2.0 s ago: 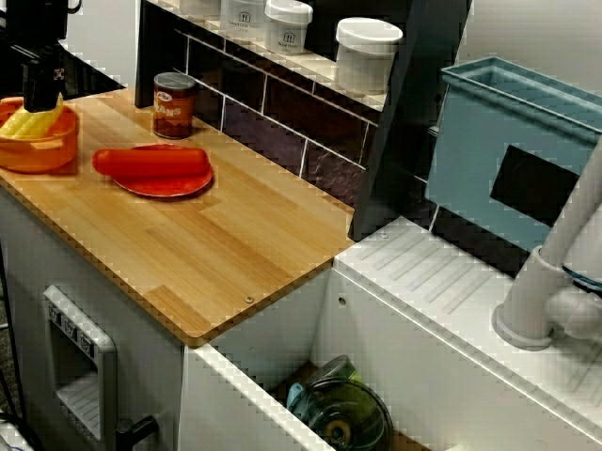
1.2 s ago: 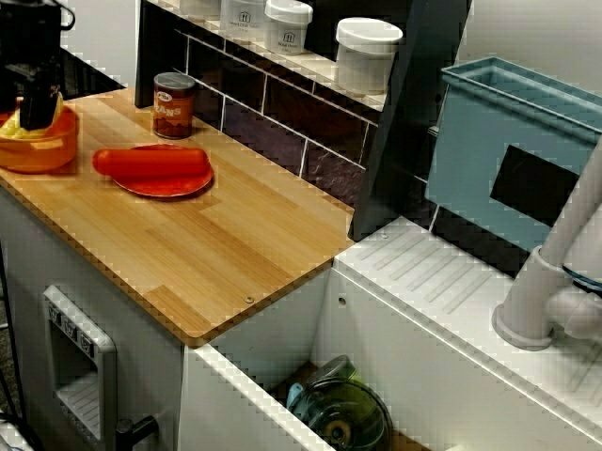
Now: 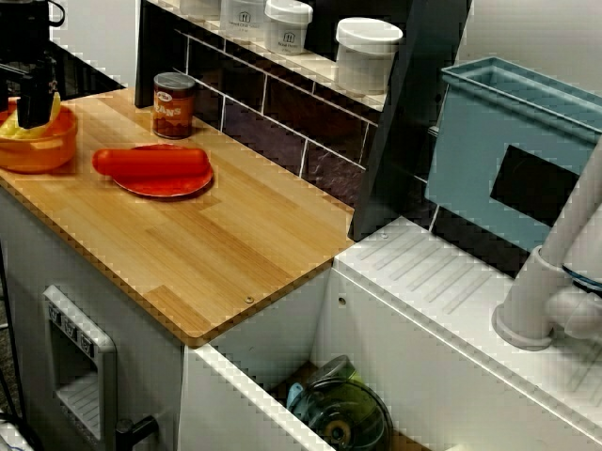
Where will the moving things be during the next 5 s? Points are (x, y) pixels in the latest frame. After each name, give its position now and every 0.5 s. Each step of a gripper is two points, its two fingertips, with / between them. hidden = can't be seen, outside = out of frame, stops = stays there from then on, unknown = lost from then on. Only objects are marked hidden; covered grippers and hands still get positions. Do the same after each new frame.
yellow toy corn cob: (27, 121) (26, 121) (25, 122) (28, 123) (29, 123) (29, 117) (25, 89) (40, 63) (60, 75) (73, 83) (88, 101)
black robot gripper: (0, 111)/(33, 127) (2, 113)/(38, 129) (8, 120)/(51, 135) (16, 122)/(53, 136) (18, 122)/(53, 136) (17, 115)/(52, 130) (9, 81)/(45, 96) (27, 50)/(59, 64) (47, 62)/(78, 76) (57, 71)/(90, 84) (72, 89)/(106, 101)

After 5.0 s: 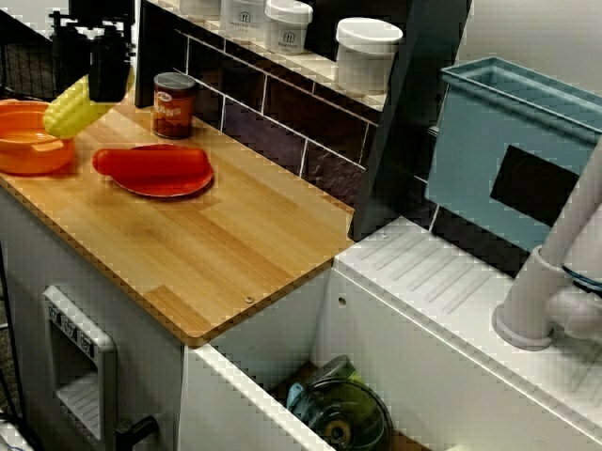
yellow toy corn cob: (88, 101) (119, 123) (136, 148) (163, 181) (174, 195) (184, 210) stops
black robot gripper: (72, 89)/(106, 101) (103, 112)/(137, 123) (120, 137)/(151, 148) (147, 173)/(176, 184) (156, 185)/(188, 196) (164, 198)/(200, 209) (152, 167)/(189, 177) (134, 125)/(173, 135) (117, 83)/(156, 92) (95, 60)/(133, 67) (62, 46)/(100, 53)

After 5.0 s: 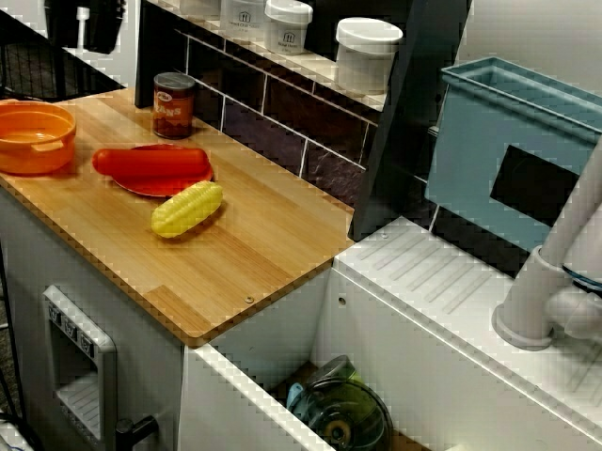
orange plastic pot: (33, 137) (33, 137) (33, 137) (33, 137) (33, 137) (33, 137) (33, 137) (33, 137) (30, 133) (31, 119) (35, 98)
black robot gripper: (62, 46)/(100, 53) (50, 79)/(96, 87) (56, 101)/(105, 112) (51, 102)/(99, 112) (41, 106)/(89, 116) (35, 111)/(82, 120) (39, 116)/(87, 123) (41, 126)/(90, 132) (51, 132)/(83, 139) (57, 119)/(79, 126) (61, 94)/(78, 100)

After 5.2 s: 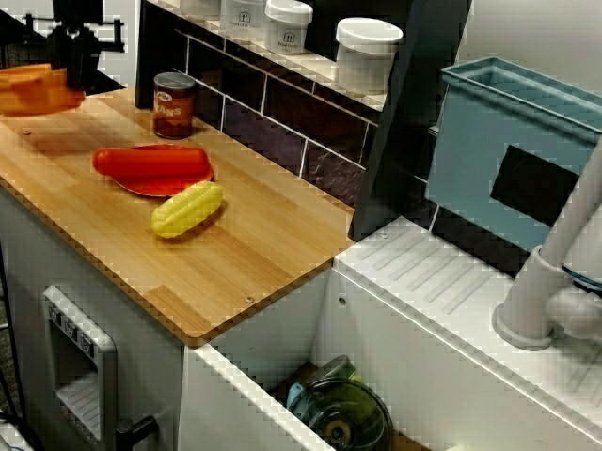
orange plastic pot: (37, 90) (41, 71) (40, 43) (46, 26) (52, 10) (57, 2) (64, 1) (74, 2) (80, 3) (91, 5) (120, 11)
black robot gripper: (62, 84)/(78, 89) (64, 64)/(82, 69) (64, 37)/(83, 40) outside outside outside outside outside outside outside outside

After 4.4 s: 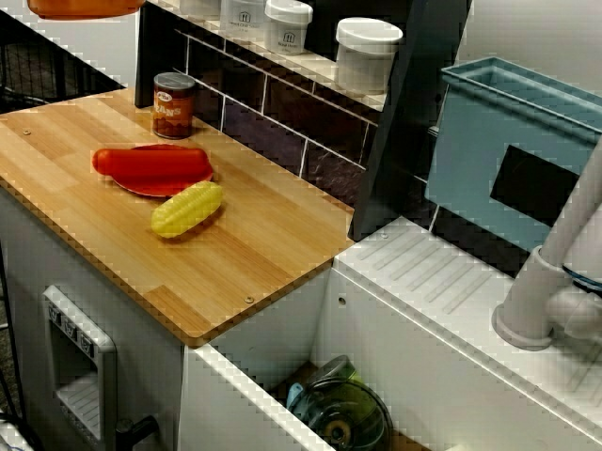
orange plastic pot: (86, 4) (114, 9) (143, 15) (170, 21) (192, 30) (201, 47) (211, 66) (226, 82) (244, 101) (260, 126) (276, 150)
black robot gripper: outside outside outside (192, 24)/(207, 33) (217, 33)/(231, 42) (223, 52)/(239, 61) (232, 74)/(249, 85) (250, 92)/(268, 103) (269, 112)/(286, 125) (287, 139)/(304, 154) (304, 166)/(321, 181)

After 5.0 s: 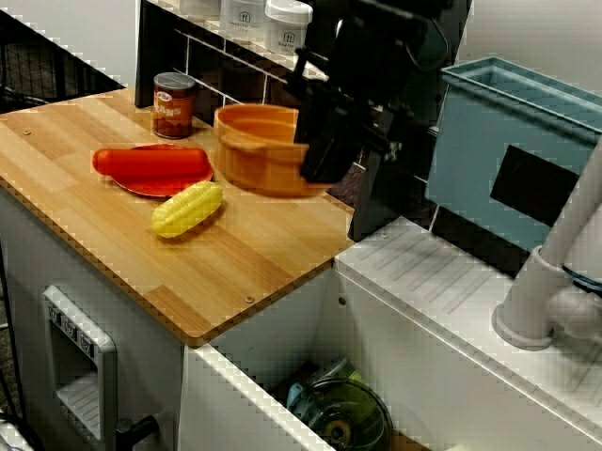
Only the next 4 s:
orange plastic pot: (276, 150) (283, 177) (288, 202) (290, 223) (286, 231) (286, 237) (309, 284) (358, 406) (384, 426)
black robot gripper: (304, 166)/(321, 181) (310, 195)/(328, 211) (315, 222)/(333, 239) (317, 244)/(335, 261) (315, 252)/(333, 270) (315, 260)/(333, 276) (321, 255)/(344, 275) (325, 248)/(359, 277) (309, 230)/(357, 273)

